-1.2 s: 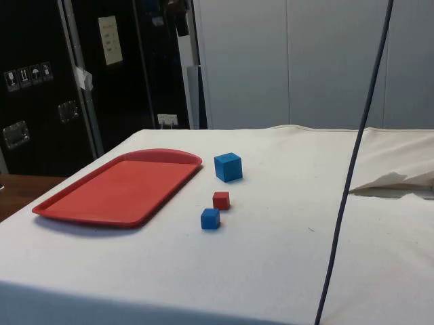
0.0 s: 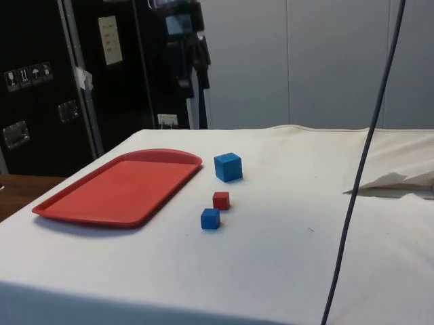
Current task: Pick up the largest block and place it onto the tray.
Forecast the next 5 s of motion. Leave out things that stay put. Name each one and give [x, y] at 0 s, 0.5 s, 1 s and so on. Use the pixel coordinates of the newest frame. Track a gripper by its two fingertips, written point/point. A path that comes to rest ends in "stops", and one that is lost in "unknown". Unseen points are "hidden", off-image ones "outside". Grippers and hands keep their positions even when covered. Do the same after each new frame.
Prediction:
large blue cube: [229, 167] [229, 167] [229, 167] [229, 167] [229, 167] [229, 167] [229, 167] [229, 167] [225, 162] [213, 145] [196, 126]
black robot gripper: [189, 97]/[205, 88] [198, 120]/[212, 108] [205, 137]/[218, 123] [210, 152]/[225, 135] [211, 161]/[228, 143] [211, 164]/[231, 145] [213, 168]/[234, 149] [215, 173]/[233, 155] [213, 166]/[226, 150] [200, 150]/[214, 134] [184, 130]/[197, 115]

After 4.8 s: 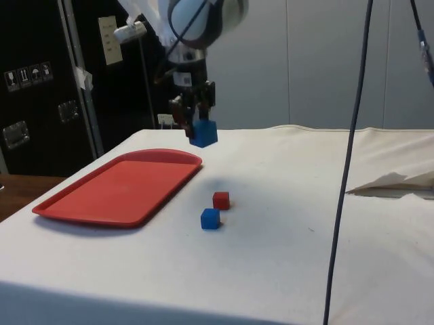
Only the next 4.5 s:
large blue cube: [203, 133] [185, 114] [165, 113] [147, 120] [130, 133] [123, 157] [122, 169] [123, 178] stops
black robot gripper: [191, 137]/[204, 123] [173, 118]/[187, 104] [153, 116]/[168, 102] [134, 123]/[150, 109] [116, 137]/[133, 123] [109, 162]/[127, 146] [108, 172]/[127, 156] [107, 178]/[128, 163] [102, 178]/[129, 160] [98, 163]/[126, 146]

